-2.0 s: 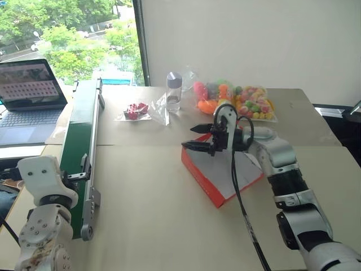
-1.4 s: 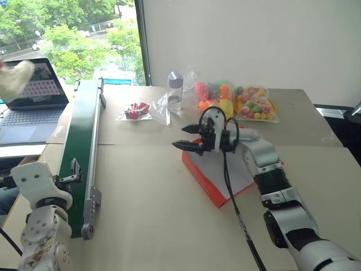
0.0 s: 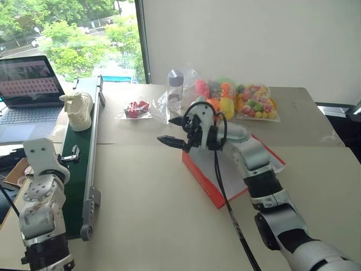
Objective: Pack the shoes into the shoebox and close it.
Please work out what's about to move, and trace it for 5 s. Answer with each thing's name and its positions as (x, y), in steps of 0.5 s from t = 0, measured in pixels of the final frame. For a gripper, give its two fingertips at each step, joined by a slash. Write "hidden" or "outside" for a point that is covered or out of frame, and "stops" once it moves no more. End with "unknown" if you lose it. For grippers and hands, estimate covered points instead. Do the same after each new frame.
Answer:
cream clog shoe with bow: (78, 111) (73, 133) (72, 142) (102, 106) (158, 72) (179, 73) (182, 73) (210, 61) (225, 140) (228, 151) (239, 156)
left gripper: (25, 147)/(76, 145) (39, 145)/(87, 145) (57, 149)/(84, 151) (87, 115)/(112, 118) (141, 86)/(166, 90) (164, 86)/(187, 90) (167, 88)/(190, 93) (168, 113)/(188, 121) (169, 145)/(183, 166) (169, 150)/(182, 172) (168, 151)/(182, 174)
right gripper: (157, 138)/(168, 121) (160, 141)/(171, 124) (163, 141)/(174, 124) (164, 108)/(180, 101) (187, 62)/(196, 73) (191, 44)/(196, 59) (193, 55)/(196, 60) (218, 30)/(221, 36) (210, 121)/(215, 117) (214, 134)/(218, 131) (224, 140)/(228, 138)

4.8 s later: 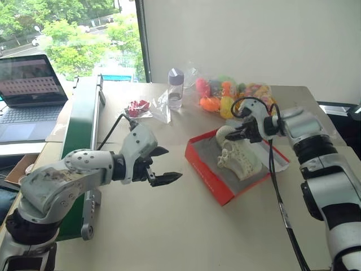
cream clog shoe with bow: (239, 153) (239, 160) (235, 162) stops
cream clog shoe with bow: hidden hidden hidden hidden (61, 75) (80, 88) (76, 106) (73, 125) (70, 139) (70, 140) (71, 127)
left gripper: (169, 151)/(183, 174) (167, 150)/(182, 173) (167, 150)/(182, 172) (137, 138)/(157, 152) (86, 136)/(121, 143) (30, 143)/(84, 145) (25, 140)/(76, 141) (31, 137)/(78, 139) (46, 138)/(79, 140) (63, 139)/(76, 142) (67, 126)/(76, 127)
right gripper: (225, 137)/(228, 134) (223, 145)/(227, 142) (218, 148)/(222, 145) (193, 126)/(199, 112) (169, 120)/(177, 101) (158, 134)/(165, 117) (158, 140)/(166, 123) (159, 141)/(168, 125) (162, 139)/(172, 123) (163, 138)/(174, 123) (164, 137)/(175, 122)

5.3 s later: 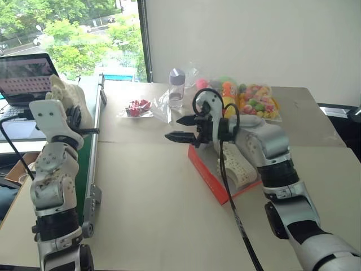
cream clog shoe with bow: (72, 105) (127, 73) (187, 78) (192, 79) (209, 83) (215, 140) (223, 152) (227, 151) (227, 164) (225, 167) (221, 169)
left gripper: (68, 106)/(78, 106) (124, 75)/(132, 76) (183, 82)/(190, 84) (195, 83)/(201, 85) (162, 73)/(179, 84) (163, 141)/(172, 156) (161, 144)/(170, 159) (160, 146)/(169, 160) (161, 147)/(170, 161) stops
right gripper: (165, 135)/(176, 121) (177, 56)/(183, 66) (190, 46)/(194, 56) (195, 53)/(196, 59) (211, 60)/(212, 65) (212, 113)/(207, 119) (217, 129)/(210, 134) (222, 128)/(215, 133) (218, 143)/(215, 148) (212, 151)/(210, 152) (202, 158)/(204, 153)

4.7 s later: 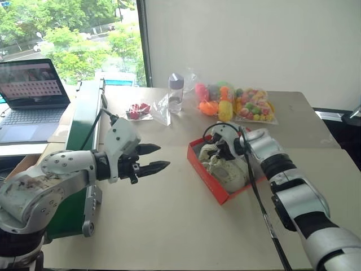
cream clog shoe with bow: (224, 168) (219, 170) (213, 169) (213, 169) (213, 169) (214, 168) (217, 170) (218, 171) (216, 170) (215, 169) (215, 168)
left gripper: (161, 148)/(170, 163) (162, 149)/(171, 163) (165, 150)/(174, 165) (167, 147)/(175, 163) (168, 148)/(175, 163) (166, 148)/(174, 163) (173, 145)/(179, 163) (178, 143)/(184, 166) (175, 141)/(180, 166) (170, 139)/(177, 164) (169, 140)/(177, 165)
right gripper: (210, 155)/(208, 152) (197, 160)/(202, 153) (201, 139)/(205, 137) (206, 132)/(211, 130) (208, 157)/(212, 154) (209, 158)/(213, 156) (255, 154)/(260, 152) (304, 177)/(309, 175) (289, 188)/(293, 187) (270, 180)/(274, 178) (284, 158)/(288, 156)

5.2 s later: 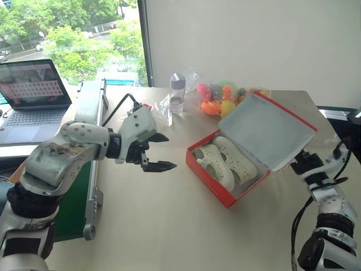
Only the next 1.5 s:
left gripper: (169, 141)/(177, 165) (163, 142)/(172, 167) (158, 143)/(167, 168) (153, 143)/(164, 167)
right gripper: (289, 149)/(293, 147) (259, 153)/(263, 151) (228, 157)/(232, 155) (211, 160)/(215, 157)

